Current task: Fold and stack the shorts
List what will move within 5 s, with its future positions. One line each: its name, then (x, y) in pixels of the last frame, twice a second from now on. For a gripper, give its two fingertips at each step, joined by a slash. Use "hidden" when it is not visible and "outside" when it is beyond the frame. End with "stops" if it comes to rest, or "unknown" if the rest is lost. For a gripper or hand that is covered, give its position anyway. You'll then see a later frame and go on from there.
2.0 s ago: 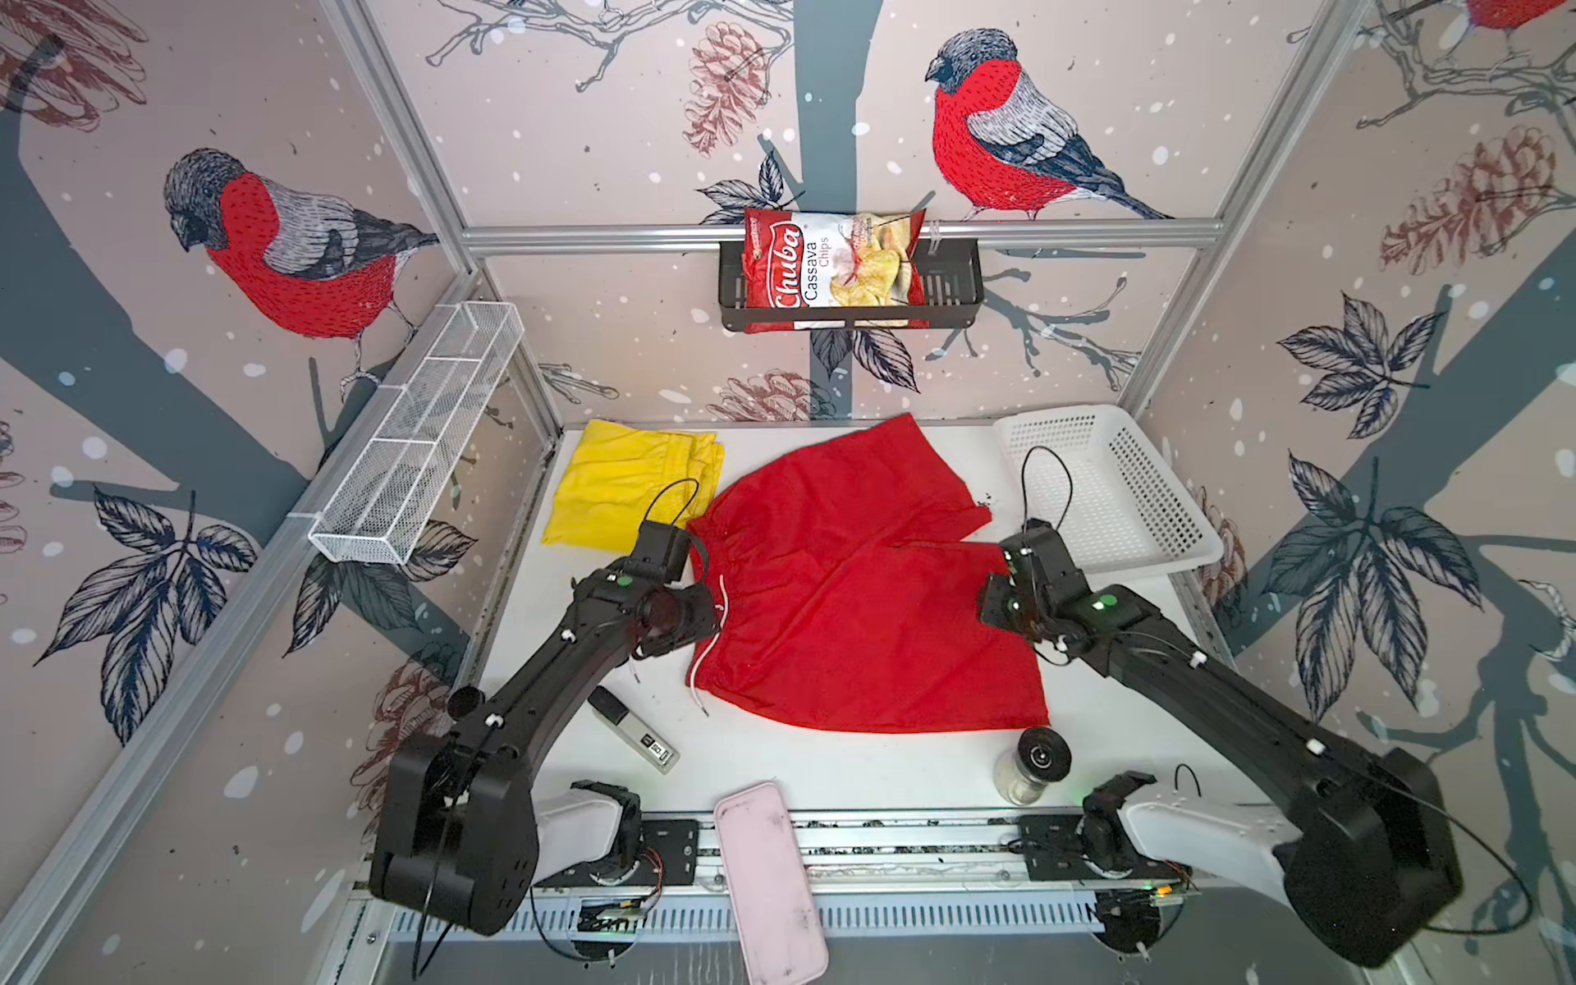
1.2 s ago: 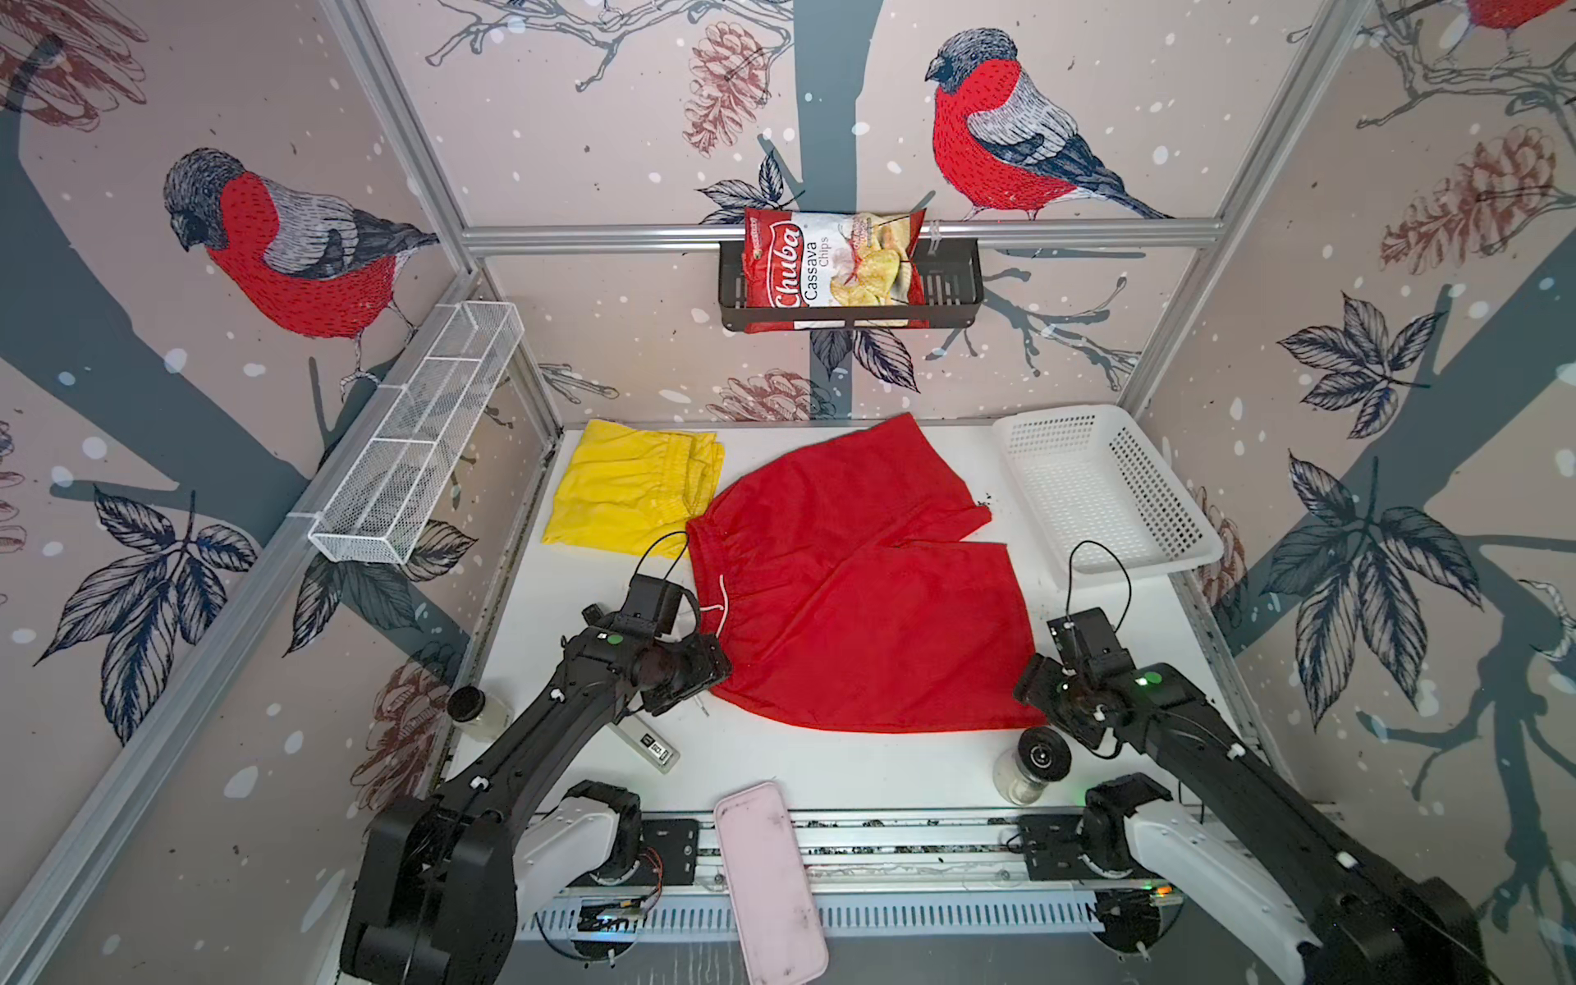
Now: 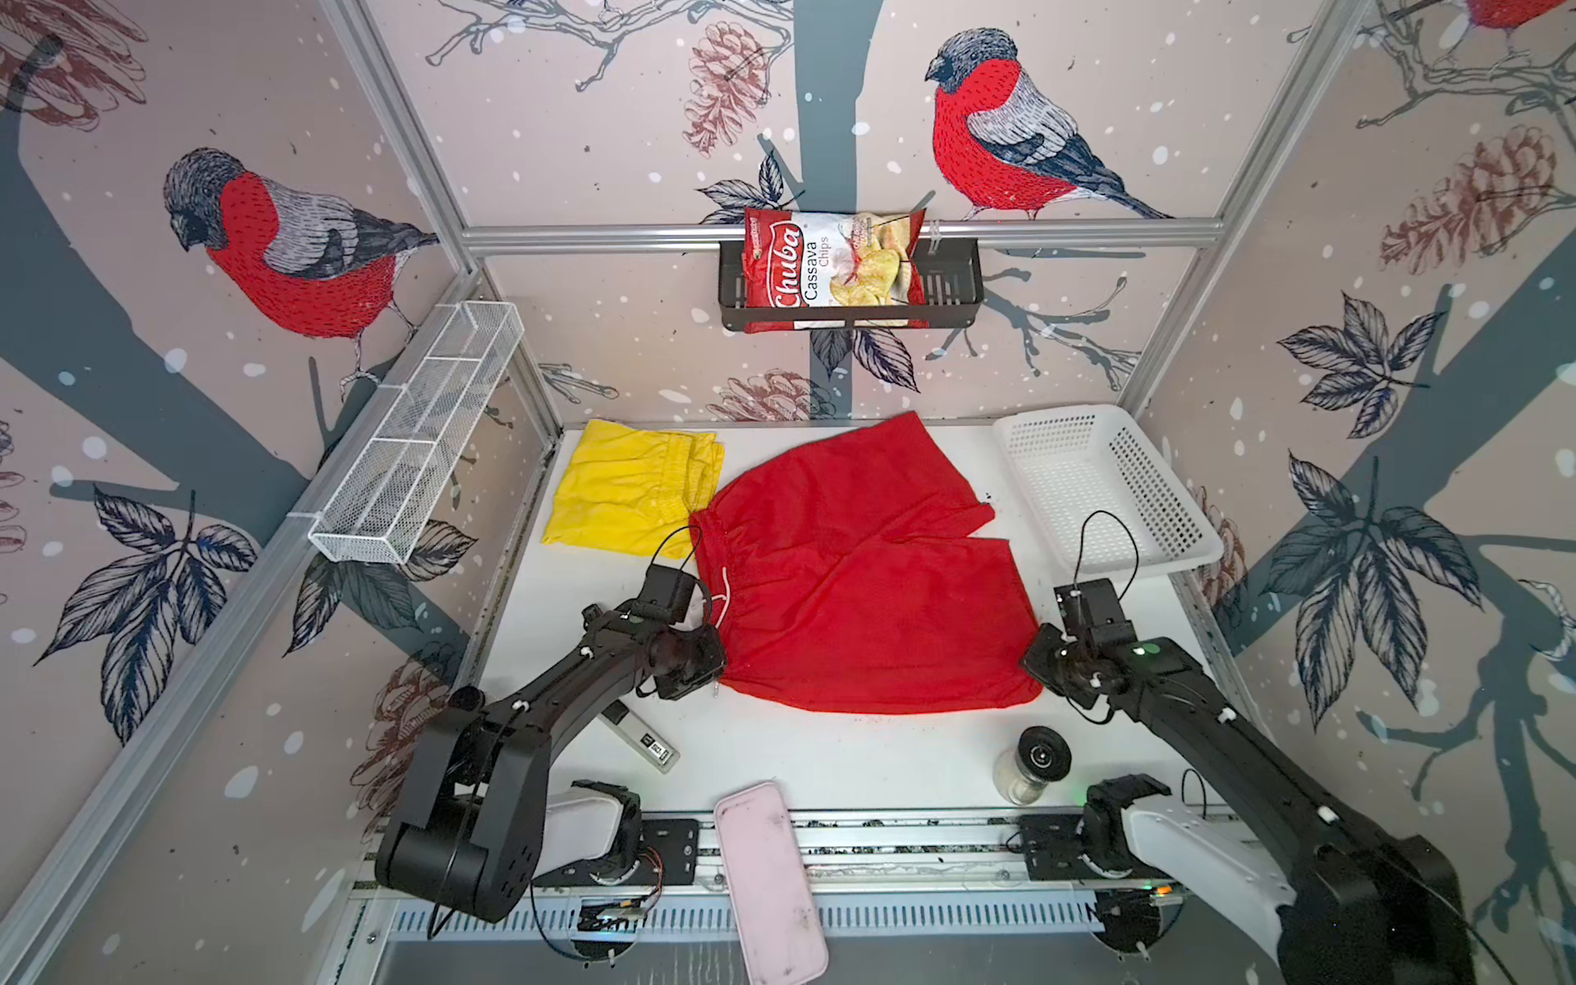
red shorts: (864, 581) (865, 569) (866, 557) (867, 544) (854, 542) (848, 538) (844, 537) (843, 537) (842, 542) (843, 565) (844, 589)
robot's left gripper: (718, 671)/(720, 670) (720, 636)/(722, 635) (714, 633)/(716, 632) (707, 578)/(710, 577) (699, 532)/(701, 531) (702, 522)/(704, 520) (705, 518)/(707, 516) (699, 523)/(701, 521) (701, 563)/(703, 561) (698, 665)/(700, 663) (703, 707)/(704, 705)
robot's right gripper: (1034, 663)/(1035, 664) (1063, 607)/(1064, 608) (1083, 609)/(1084, 610) (1065, 535)/(1065, 536) (1015, 484)/(1015, 485) (985, 472)/(986, 473) (973, 467)/(974, 467) (960, 467)/(961, 468) (1006, 481)/(1007, 481) (1028, 594)/(1029, 595) (1038, 626)/(1039, 627)

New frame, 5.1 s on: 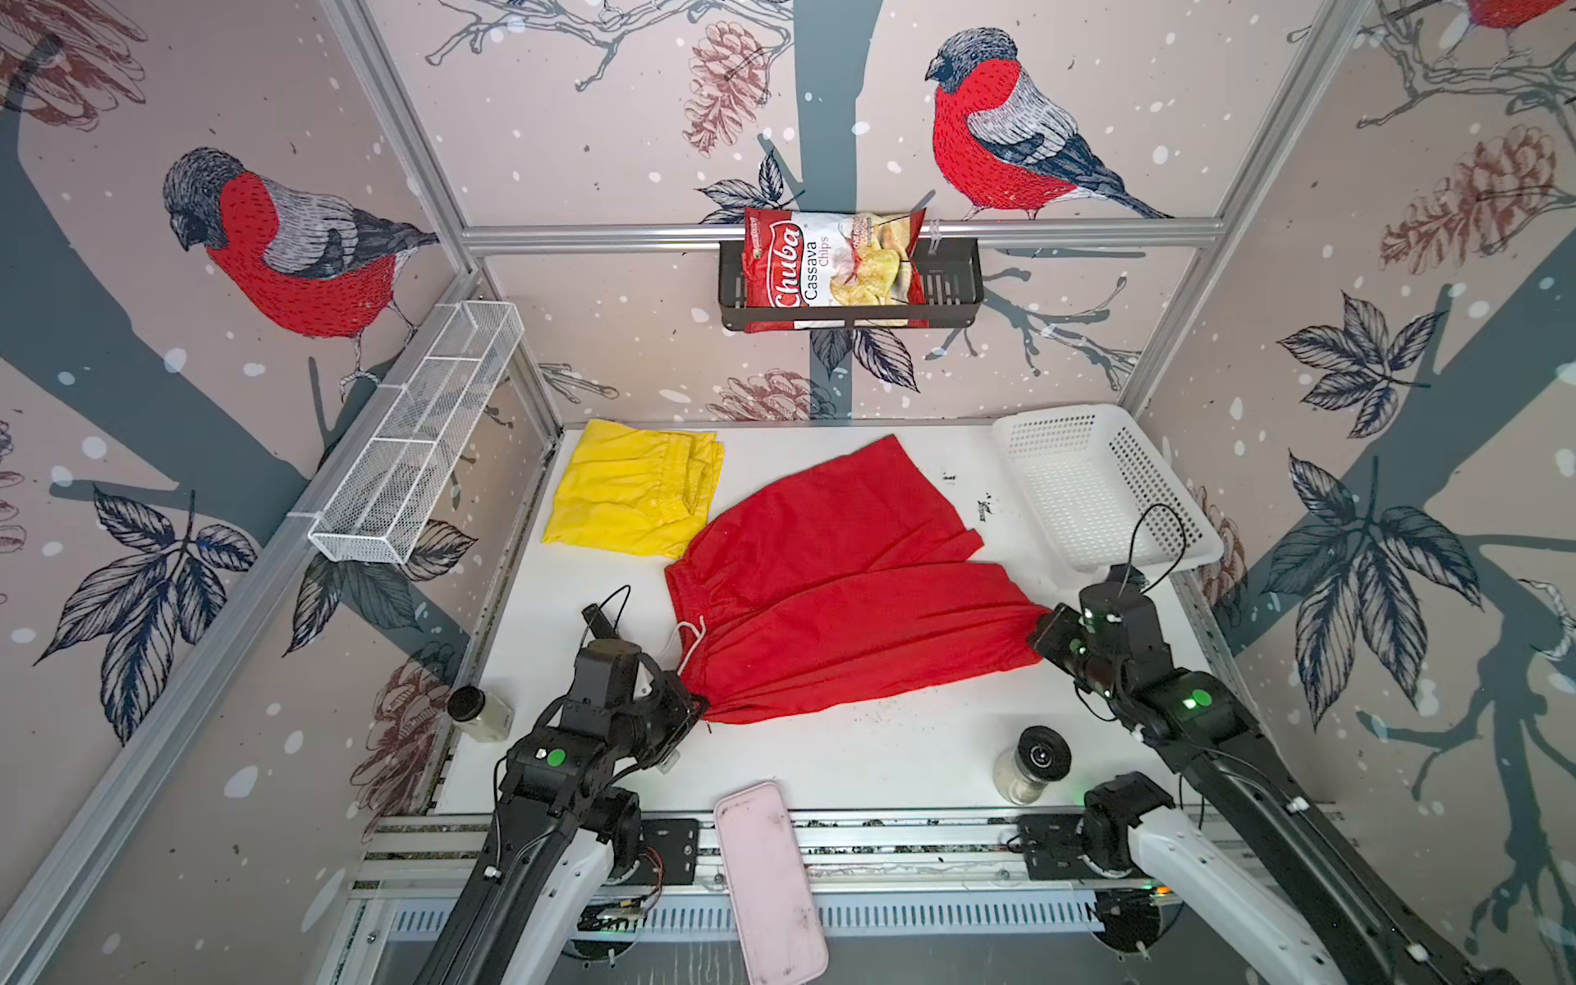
red shorts: (845, 593) (851, 561) (846, 544) (845, 536) (839, 523) (832, 520) (828, 520) (829, 528) (837, 560) (846, 567) (856, 574)
robot's left gripper: (703, 705)/(704, 703) (714, 638)/(715, 636) (704, 588)/(705, 586) (706, 583)/(707, 582) (703, 567)/(704, 565) (684, 572)/(705, 542) (693, 546)/(717, 525) (695, 585)/(725, 564) (718, 565)/(749, 550) (792, 559)/(827, 551) (802, 572)/(840, 567)
robot's right gripper: (1042, 619)/(1043, 620) (1022, 511)/(1023, 512) (959, 450)/(959, 451) (941, 458)/(942, 459) (934, 428)/(935, 428) (901, 409)/(922, 421) (910, 454)/(938, 464) (922, 518)/(946, 524) (942, 622)/(976, 633) (983, 562)/(1013, 579) (970, 554)/(991, 565)

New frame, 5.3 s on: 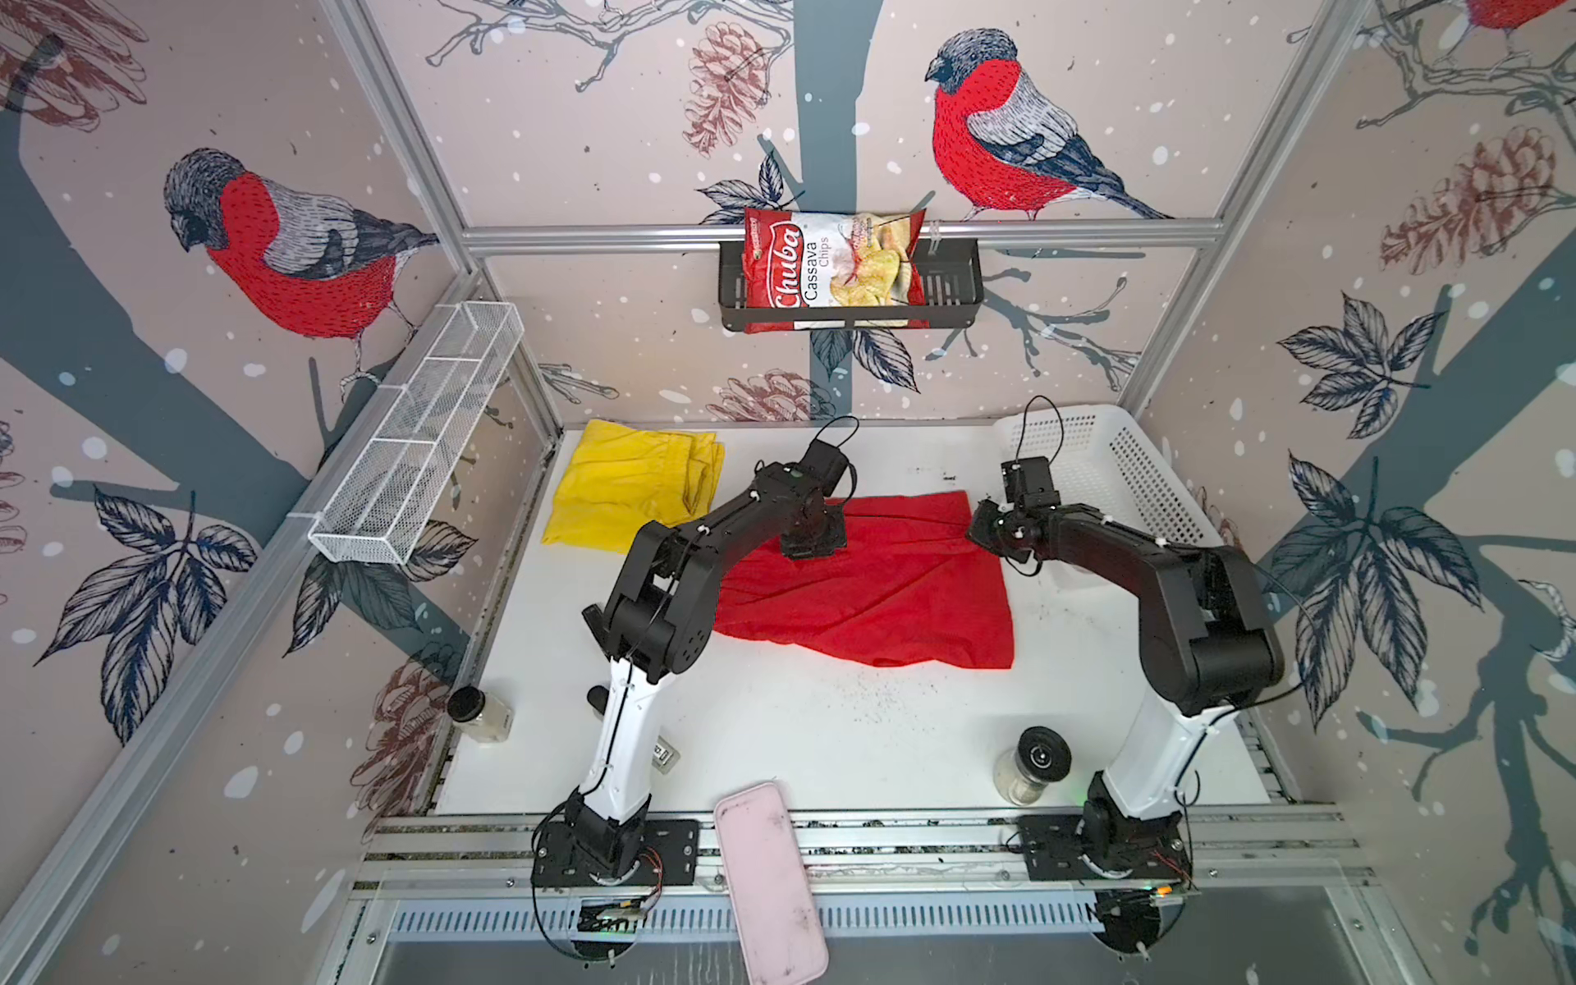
robot's left gripper: (822, 550)/(827, 549) (801, 524)/(803, 523) (792, 484)/(793, 483) (731, 512)/(732, 511) (704, 589)/(738, 575) (700, 608)/(736, 593) (698, 610)/(726, 598) (700, 611)/(714, 605) (682, 633)/(693, 627) (676, 621)/(699, 609) (634, 557)/(673, 527)
robot's right gripper: (978, 533)/(979, 533) (983, 487)/(987, 489) (955, 442)/(980, 451) (944, 472)/(968, 476) (907, 533)/(941, 540) (979, 605)/(1023, 623) (992, 608)/(1029, 634) (1009, 610)/(1010, 611) (1017, 586)/(1025, 589) (994, 529)/(1059, 547) (797, 552)/(857, 535)

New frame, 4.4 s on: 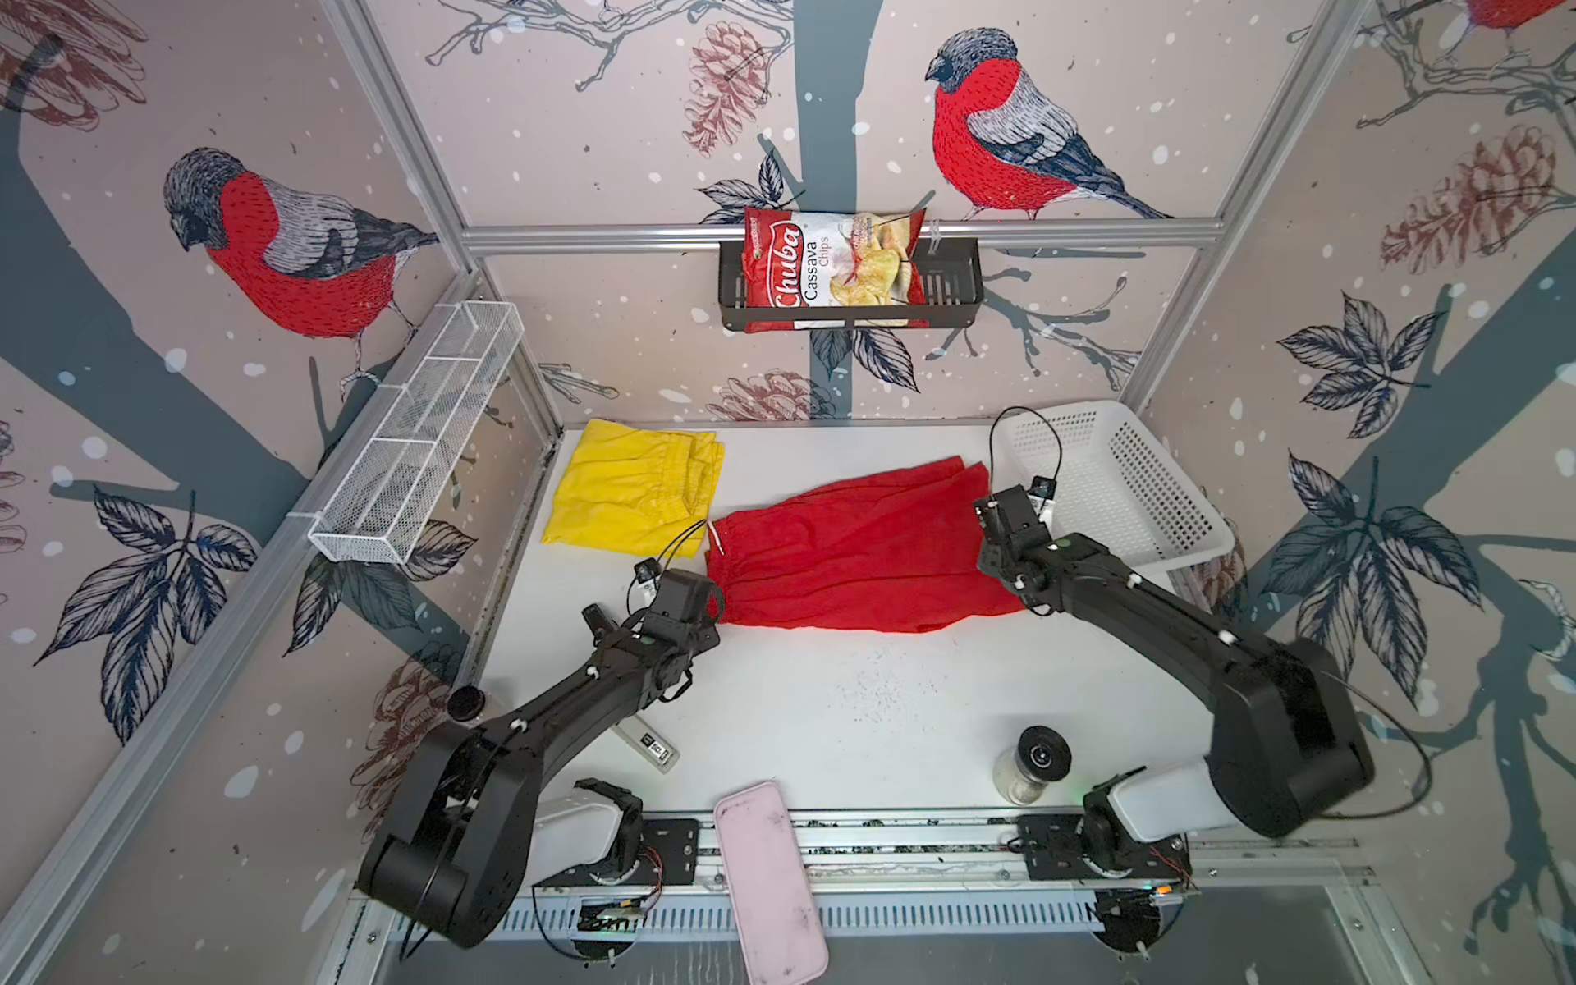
red shorts: (869, 552) (869, 552) (871, 552) (876, 552) (881, 554) (888, 552) (909, 554) (906, 559) stops
robot's left gripper: (680, 629)/(693, 623) (647, 566)/(688, 537) (639, 591)/(667, 558) (655, 612)/(684, 578) (674, 617)/(705, 583) (641, 623)/(671, 587) (657, 639)/(687, 602) (663, 637)/(692, 601) (672, 642)/(702, 607) (699, 631)/(728, 596) (712, 631)/(741, 592)
robot's right gripper: (1000, 547)/(1047, 560) (845, 537)/(908, 528) (707, 604)/(756, 572) (715, 614)/(753, 595) (721, 624)/(771, 603) (709, 608)/(760, 579) (736, 635)/(788, 608) (742, 665)/(788, 620) (753, 668)/(764, 654) (758, 639)/(762, 636) (759, 646)/(762, 643)

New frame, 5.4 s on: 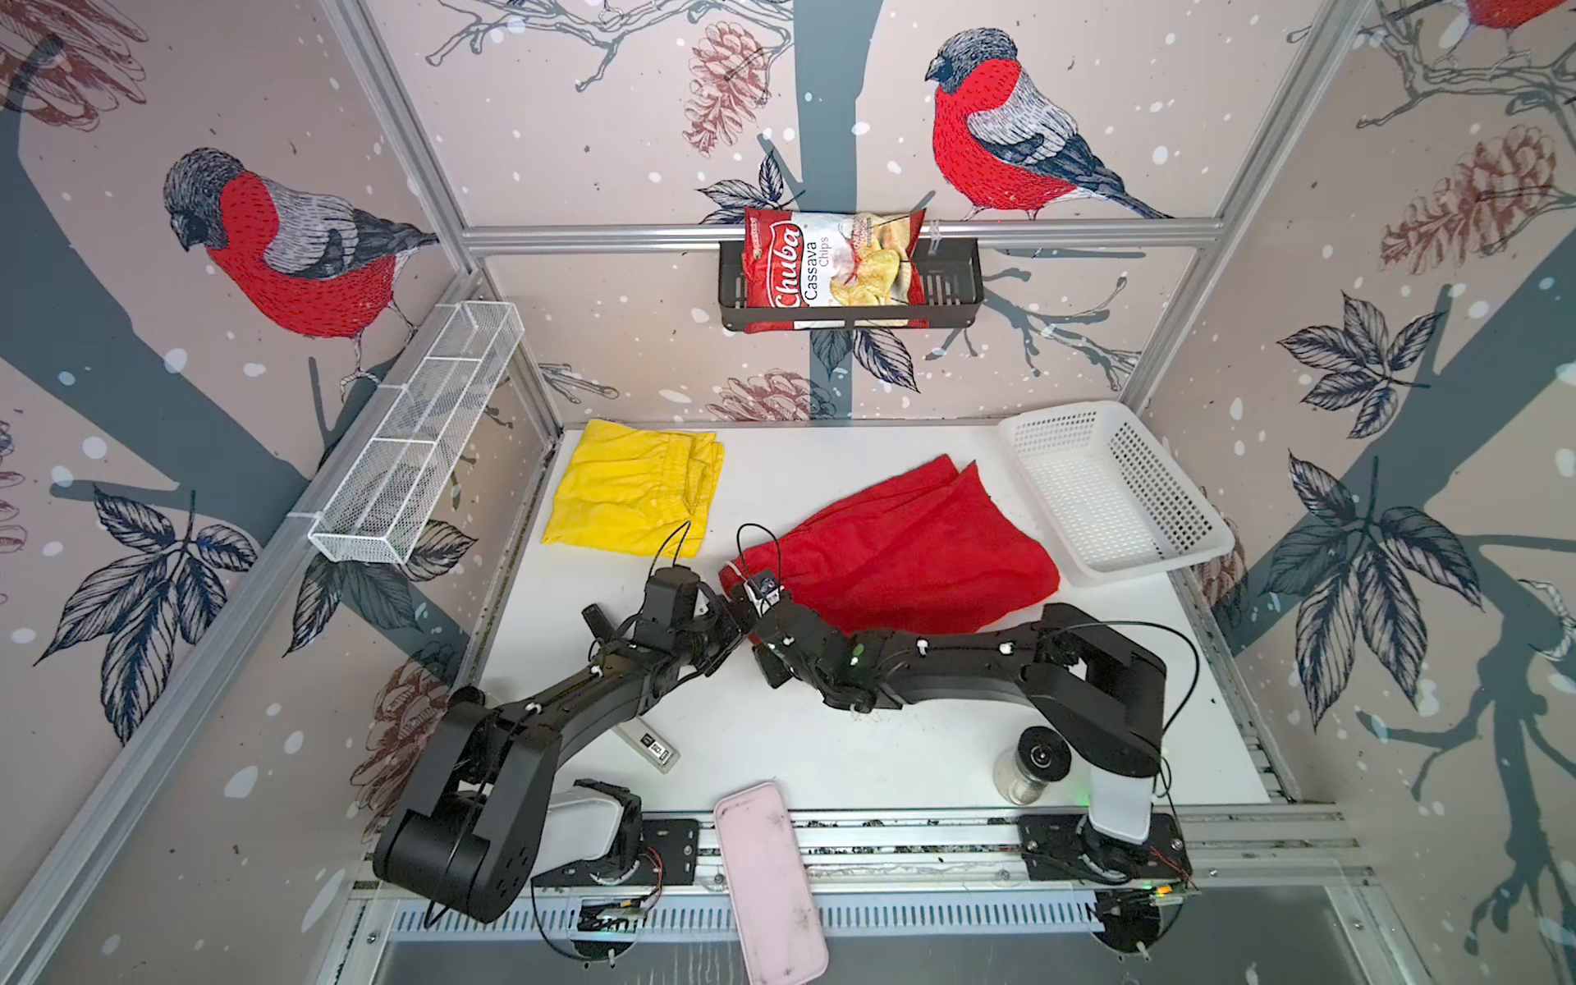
red shorts: (896, 559) (894, 561) (882, 565) (862, 577) (847, 586) (844, 577) (842, 567) (840, 558) (827, 558) (809, 568) (804, 567)
robot's left gripper: (738, 640)/(771, 605) (749, 634)/(777, 603) (749, 595)/(751, 593) (726, 594)/(729, 592) (720, 595)/(723, 593) (725, 604)/(728, 602) (723, 606)/(727, 604) (718, 557)/(721, 555) (709, 549)/(713, 547) (701, 521)/(705, 519) (701, 500)/(704, 499)
robot's right gripper: (762, 629)/(765, 627) (759, 631)/(762, 629) (720, 654)/(751, 638) (849, 603)/(861, 601) (849, 551)/(853, 552) (829, 509)/(831, 510) (847, 491)/(856, 493) (842, 584)/(882, 579) (809, 606)/(847, 606) (769, 639)/(806, 635) (873, 617)/(911, 623)

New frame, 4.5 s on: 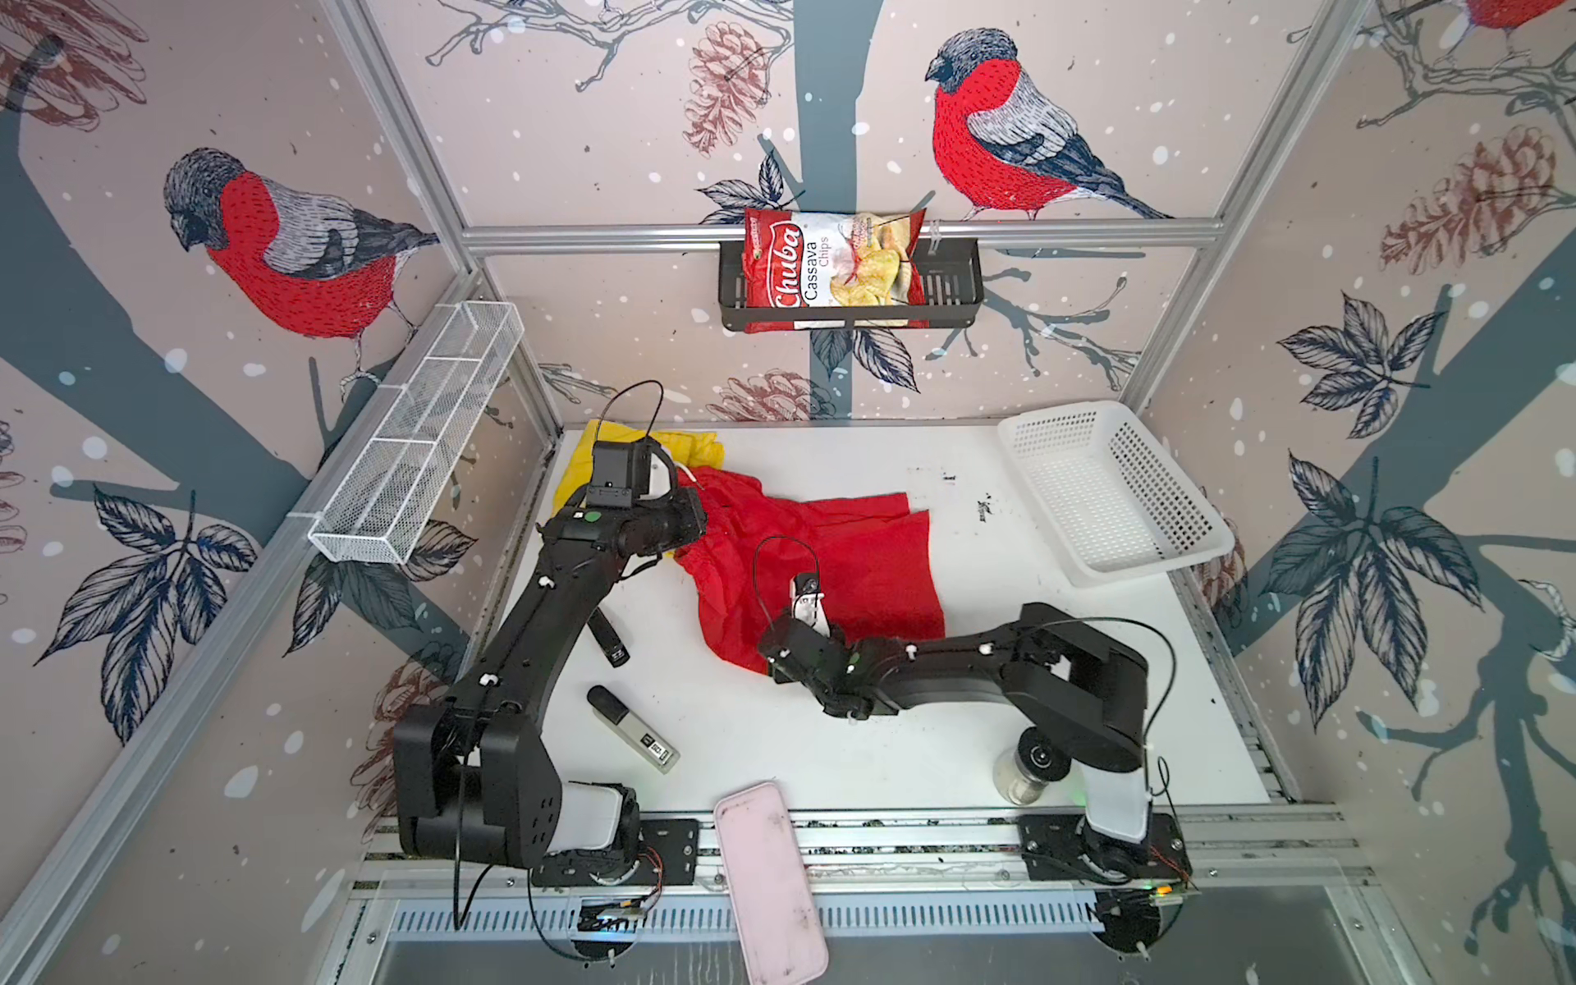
red shorts: (808, 569) (803, 567) (803, 569) (805, 571) (803, 571) (810, 564) (803, 564) (797, 564) (793, 561) (792, 559) (776, 559)
robot's right gripper: (771, 636)/(808, 632) (881, 616)/(919, 624) (918, 554)/(962, 572) (899, 510)/(935, 524) (905, 488)/(905, 488) (903, 459)/(903, 459) (882, 486)/(899, 491) (882, 510)/(927, 522) (785, 572)/(833, 573) (798, 616)/(798, 616) (835, 541)/(844, 544)

